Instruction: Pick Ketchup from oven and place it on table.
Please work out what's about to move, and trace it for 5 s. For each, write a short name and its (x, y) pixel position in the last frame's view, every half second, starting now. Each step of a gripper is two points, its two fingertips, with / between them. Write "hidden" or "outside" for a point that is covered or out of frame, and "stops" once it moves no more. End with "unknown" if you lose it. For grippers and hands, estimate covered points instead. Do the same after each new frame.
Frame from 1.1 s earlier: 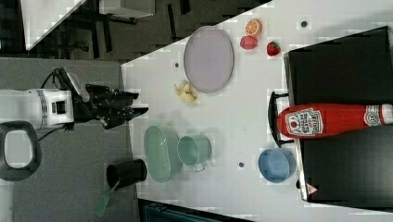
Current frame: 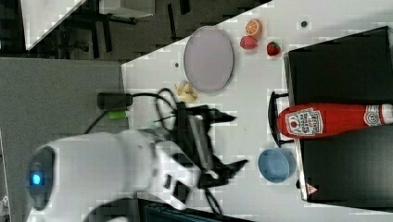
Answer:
red plush ketchup bottle: (330, 119) (331, 117) (331, 115) (308, 112) (269, 109) (211, 105) (154, 104) (204, 116) (218, 116) (232, 116) (243, 116)
black robot gripper: (237, 118)/(249, 161) (269, 110)/(276, 151) (302, 101)/(304, 141) (292, 98)/(293, 136) (254, 97)/(256, 133) (200, 96)/(204, 128) (151, 101)/(159, 123) (197, 114)/(204, 130) (189, 101)/(199, 119) (181, 88)/(194, 107) (165, 80)/(180, 102)

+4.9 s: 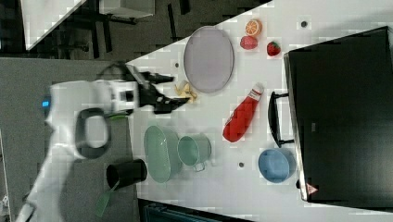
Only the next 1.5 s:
black robot gripper: (174, 78)/(190, 99) (138, 86)/(152, 111) (138, 92)/(151, 118) (138, 98)/(150, 124)

